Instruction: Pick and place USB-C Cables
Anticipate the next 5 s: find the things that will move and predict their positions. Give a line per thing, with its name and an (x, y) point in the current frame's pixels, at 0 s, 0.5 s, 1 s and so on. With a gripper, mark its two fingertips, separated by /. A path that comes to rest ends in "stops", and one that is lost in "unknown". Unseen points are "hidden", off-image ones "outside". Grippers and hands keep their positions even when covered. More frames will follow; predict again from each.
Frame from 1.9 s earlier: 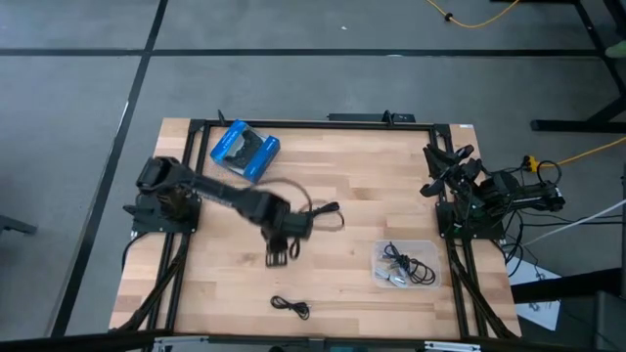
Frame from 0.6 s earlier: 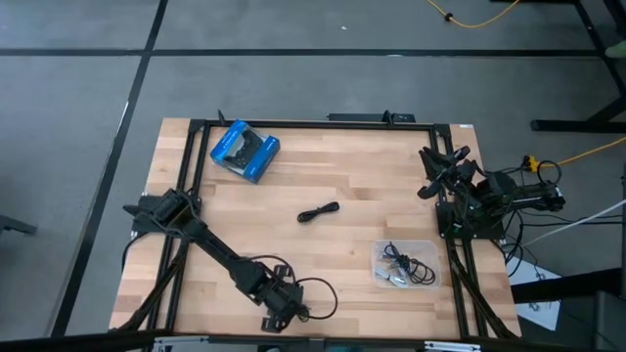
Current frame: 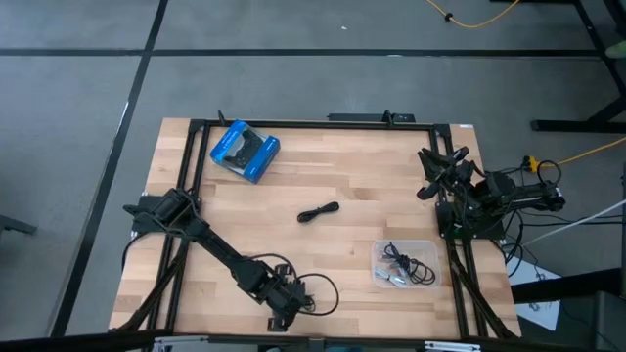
coiled black USB-C cable: (296, 301) (353, 250) (371, 258) (390, 265) (396, 269) stops
tightly bundled black USB-C cable: (318, 212) (318, 212) (318, 212) (318, 212) (318, 212) (318, 212) (318, 212) (318, 212) (318, 212) (335, 220) (363, 233)
robot's left gripper: (293, 299)/(293, 300) (350, 254)/(350, 254) (393, 249)/(393, 249) (399, 263)/(399, 265) (397, 254)/(396, 263) (366, 210)/(365, 218) (335, 190)/(336, 197) (316, 205)/(317, 211) (313, 204)/(315, 211) (304, 209)/(306, 214) (351, 226)/(352, 228)
robot's right gripper: (419, 152)/(422, 149) (424, 149)/(426, 146) (439, 146)/(441, 142) (437, 147)/(439, 143) (436, 148)/(438, 144) (431, 150)/(433, 147) (425, 152)/(428, 148) stops

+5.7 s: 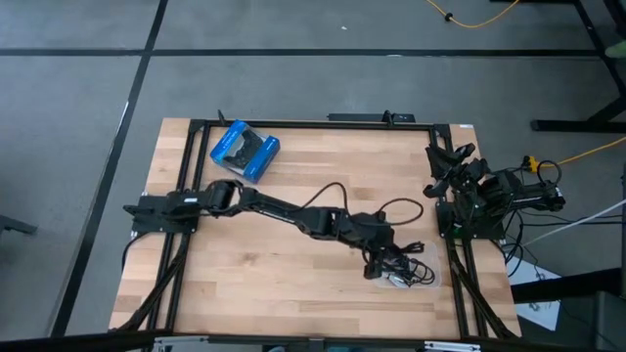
tightly bundled black USB-C cable: (402, 251) (399, 257) (396, 263) stops
robot's left gripper: (401, 252)/(401, 255) (399, 256)/(399, 258) (397, 253)/(397, 263) (379, 222)/(379, 232) (324, 197)/(325, 207) (287, 184)/(289, 194) (262, 187)/(263, 196) (252, 190)/(252, 198) (250, 191)/(250, 198) (251, 198)/(250, 206) (251, 198)/(250, 206)
robot's right gripper: (427, 147)/(430, 144) (427, 148)/(430, 144) (427, 148)/(430, 144) (427, 148)/(429, 145) (417, 155)/(419, 152) (409, 165)/(411, 162) (404, 171)/(406, 168) (402, 176)/(403, 173) (395, 188)/(395, 185) (393, 212)/(392, 207) (393, 211)/(393, 207)

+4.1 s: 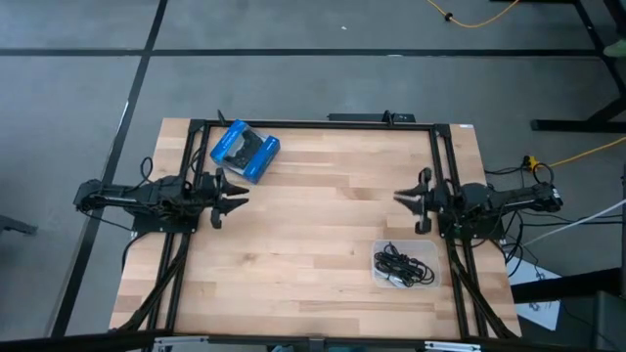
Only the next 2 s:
robot's right gripper: (394, 197)/(395, 192) (393, 212)/(392, 207) stops

